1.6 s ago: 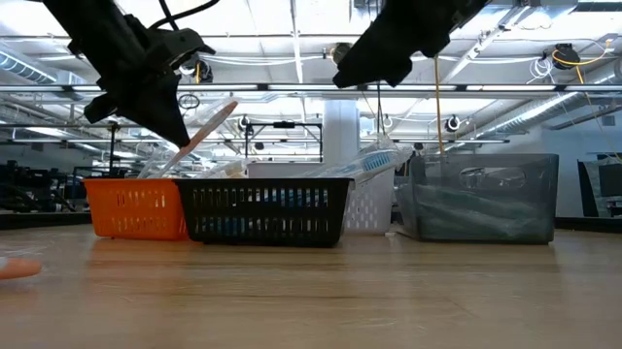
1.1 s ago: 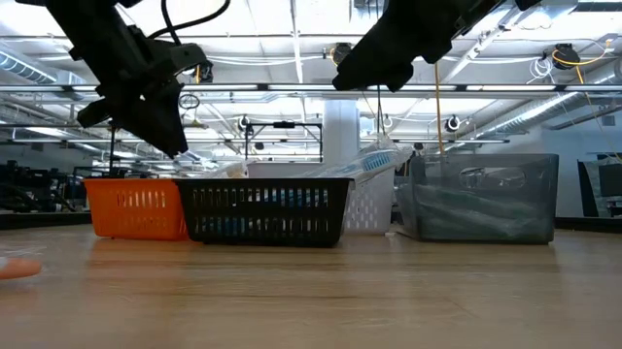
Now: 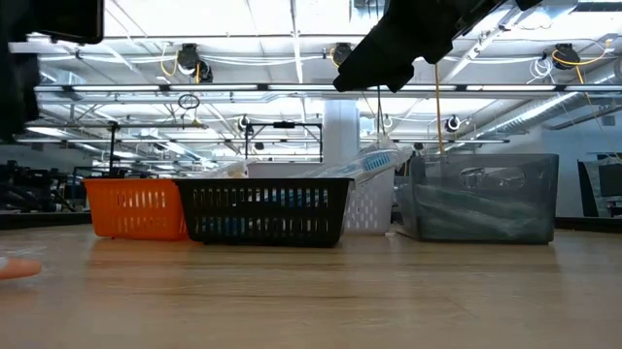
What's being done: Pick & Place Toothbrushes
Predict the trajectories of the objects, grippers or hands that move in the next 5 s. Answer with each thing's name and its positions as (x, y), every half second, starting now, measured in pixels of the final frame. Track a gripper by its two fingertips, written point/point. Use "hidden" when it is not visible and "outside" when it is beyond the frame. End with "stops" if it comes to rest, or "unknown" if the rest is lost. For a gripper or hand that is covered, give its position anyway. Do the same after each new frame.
wrapped orange toothbrush with yellow bristles: (5, 269) (5, 269) (5, 270) (27, 207) (63, 101) (142, 44) (248, 21) (262, 28) (274, 33) (277, 36) (288, 44)
robot's left gripper: (13, 130)/(4, 104) outside outside outside outside outside outside outside outside outside outside
robot's right gripper: (340, 95)/(337, 105) (339, 94)/(336, 104) (339, 94)/(336, 104) (339, 94)/(336, 104) (337, 91)/(335, 103) (325, 10)/(319, 32) outside/(314, 2) outside/(307, 2) outside outside (311, 3)/(311, 5)

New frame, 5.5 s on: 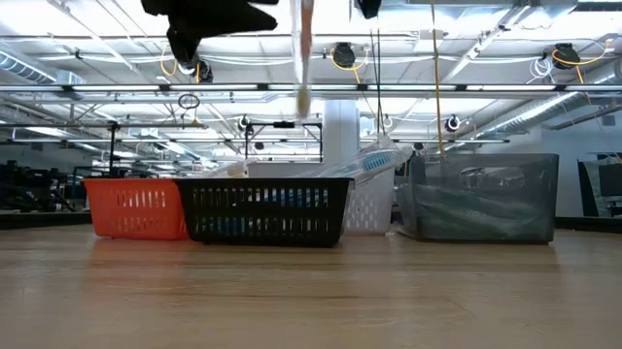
wrapped orange toothbrush with yellow bristles: (305, 31) (303, 50) (300, 45) (297, 42) (294, 39) (242, 78) (199, 105) (176, 128) (179, 135) (178, 141) (172, 162)
robot's left gripper: (275, 18)/outside (270, 54)/(281, 44) (292, 69)/(306, 51) (306, 54)/(312, 45) (306, 52)/(306, 51) (259, 82)/(259, 81) (196, 130)/(197, 129) (183, 142)/(183, 142) (182, 155)/(183, 154) (180, 158)/(182, 157) (173, 174)/(178, 172)
robot's right gripper: outside (299, 15)/(299, 17) (296, 4)/(296, 6) outside outside/(297, 10) (327, 58)/(329, 67) (359, 86)/(361, 94) (387, 130)/(388, 134) (406, 125)/(405, 132) (420, 68)/(416, 78) (421, 69)/(416, 79)

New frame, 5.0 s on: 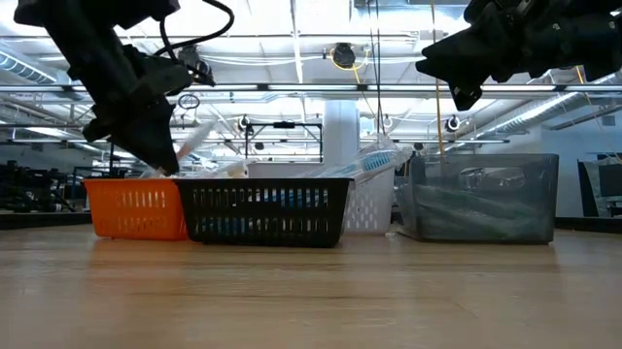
wrapped orange toothbrush with yellow bristles: (172, 162) (170, 192) stops
robot's left gripper: (173, 174)/(178, 172) (193, 163)/(198, 160) (202, 113)/(205, 111) (180, 99)/(181, 97) (161, 142)/(162, 141) (164, 139)/(165, 138) stops
robot's right gripper: (421, 69)/(416, 79) (421, 69)/(416, 80) (430, 67)/(425, 75) (453, 96)/(450, 100) (461, 115)/(459, 119) (468, 129)/(465, 133) (469, 124)/(466, 132) (475, 123)/(472, 131) (482, 124)/(478, 132) stops

